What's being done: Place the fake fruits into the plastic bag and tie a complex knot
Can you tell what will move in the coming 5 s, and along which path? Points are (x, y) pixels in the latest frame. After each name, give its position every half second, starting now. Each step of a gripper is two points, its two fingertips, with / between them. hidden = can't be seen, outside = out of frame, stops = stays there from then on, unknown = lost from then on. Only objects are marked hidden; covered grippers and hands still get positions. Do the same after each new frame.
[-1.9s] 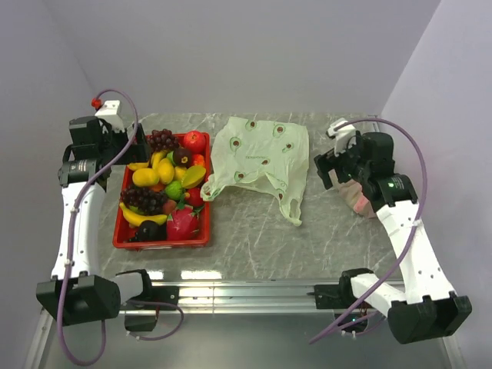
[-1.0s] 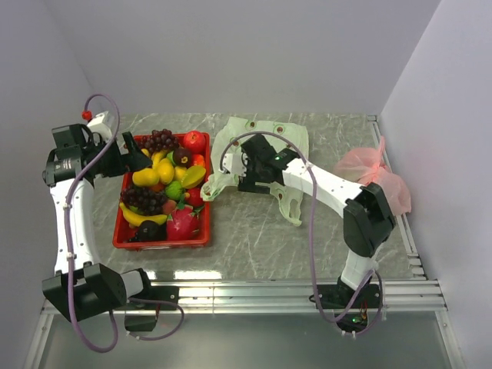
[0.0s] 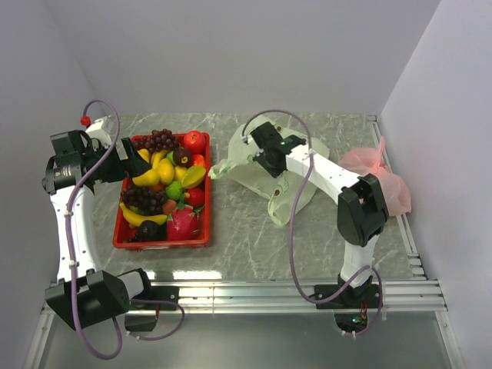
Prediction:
light green plastic bag: (273, 167) (275, 175) (274, 176) (269, 180) (271, 179) (265, 178) (253, 176) (273, 177) stops
dark round fruit: (148, 231) (148, 231) (148, 231) (148, 231) (148, 231) (169, 180) (221, 162) (251, 172) (267, 179) (277, 186) hidden
robot's left gripper: (126, 171)/(149, 166) (122, 182)/(147, 185) (123, 220)/(146, 232) (135, 227)/(155, 238) (141, 222)/(156, 230) (168, 169)/(180, 177) (224, 150)/(231, 163) (255, 160)/(259, 178) (274, 169)/(280, 186) (268, 164)/(278, 188) (264, 180)/(258, 209)
robot's right gripper: (279, 170)/(279, 170) (279, 174)/(279, 174) (275, 173)/(275, 173) (270, 176)/(270, 176) (272, 174)/(272, 174) (269, 169)/(269, 169) (256, 168)/(256, 168) (269, 171)/(269, 171) stops

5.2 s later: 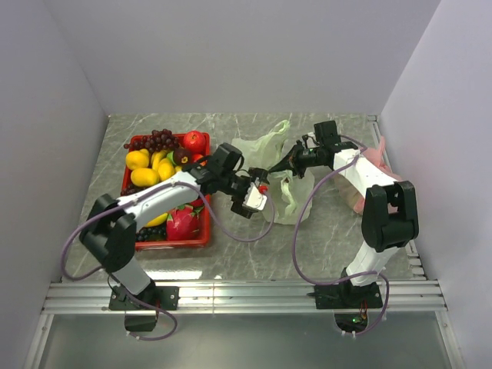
light green plastic bag: (276, 175) (274, 177) (271, 182) (269, 189) (266, 187) (266, 189) (272, 183) (273, 186) (271, 189) stops
robot's left gripper: (269, 184)/(258, 211) (245, 185)/(245, 185) (226, 176)/(225, 183) (202, 142)/(214, 163) (229, 152)/(239, 179) (268, 141)/(272, 151) (253, 131)/(253, 131) (208, 101)/(223, 102) (140, 146)/(164, 152) (131, 169)/(156, 175) (137, 171)/(163, 175)
robot's right gripper: (269, 172)/(269, 172) (288, 166)/(288, 166) (299, 187)/(299, 187) (292, 186)/(292, 186) (289, 184)/(289, 184) (289, 182)/(289, 182) (299, 177)/(299, 177) (299, 182)/(299, 182) stops

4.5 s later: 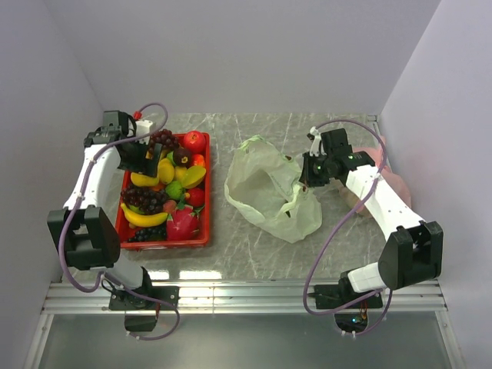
light green plastic bag: (271, 191) (270, 189) (269, 190) (269, 192) (271, 195) (273, 196) (274, 195) (274, 195) (273, 198) (274, 201) (275, 204)
yellow mango: (145, 178) (145, 178) (147, 179) (149, 179) (151, 179) (169, 179) (210, 173) (251, 170) (270, 193) (280, 216) (291, 225)
robot's left gripper: (131, 169)/(156, 175) (137, 171)/(162, 175) (142, 163)/(164, 176) (139, 157)/(145, 182) (149, 156)/(145, 181) (159, 168)/(154, 186) (163, 159)/(159, 177) (252, 159)/(248, 180) (283, 171)/(282, 190) (238, 143)/(245, 171) (142, 175)/(155, 197)

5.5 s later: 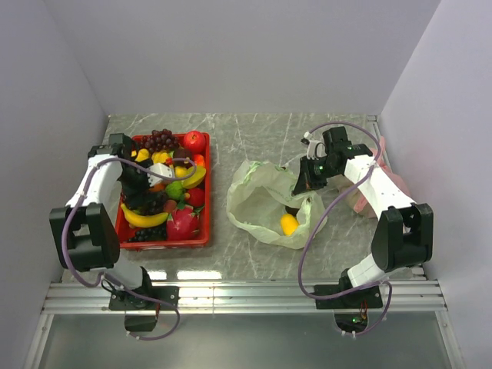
dark red grape bunch: (144, 199) (156, 194) (194, 189) (256, 203) (260, 205) (264, 208) stops
robot's left gripper: (140, 185)/(144, 208) (141, 190)/(141, 191) (193, 192)/(193, 195) (263, 197)/(263, 200) (264, 180)/(270, 203) (223, 182)/(231, 211) (165, 189)/(187, 197) (175, 154)/(193, 163) (182, 172)/(198, 182) (189, 176)/(202, 184) (183, 177)/(193, 184)

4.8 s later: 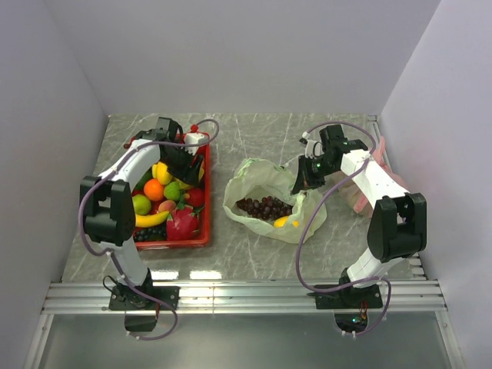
yellow-green starfruit: (191, 178) (216, 176) (280, 187) (264, 220) (261, 221) (261, 220) (260, 220) (260, 219) (260, 219) hidden (261, 220)
red apple: (194, 141) (194, 141) (194, 141) hidden (194, 141) (194, 141) (194, 141) (196, 122) (238, 173) (257, 210) (264, 192)
robot's left gripper: (187, 179)/(198, 185) (212, 176)/(219, 188) (272, 180)/(279, 199) (233, 128)/(247, 152) (195, 116)/(217, 125) (188, 129)/(209, 138) (187, 141)/(204, 149) (187, 126)/(205, 134) (229, 158)/(239, 178) (252, 211)/(252, 232) (262, 177)/(272, 194)

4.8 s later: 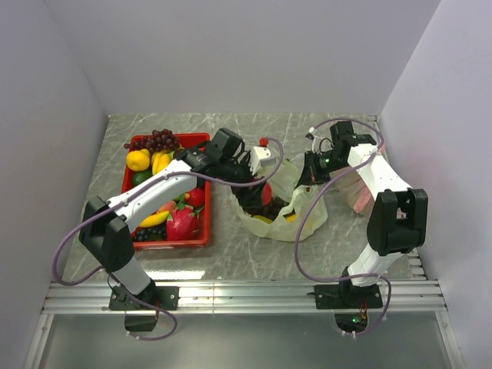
yellow pear: (138, 160) (138, 160) (138, 160) hidden (138, 160) (138, 160) (140, 158) (173, 174) (242, 208) (267, 205) hidden
robot's left gripper: (256, 187)/(263, 205) (267, 178)/(278, 197) (243, 165)/(253, 189) (162, 164)/(184, 165) (135, 157)/(160, 154) (126, 160)/(151, 158) (128, 161)/(149, 160) (162, 158)/(180, 168) (233, 208)/(238, 226) (262, 179)/(276, 196) (259, 165)/(274, 184)

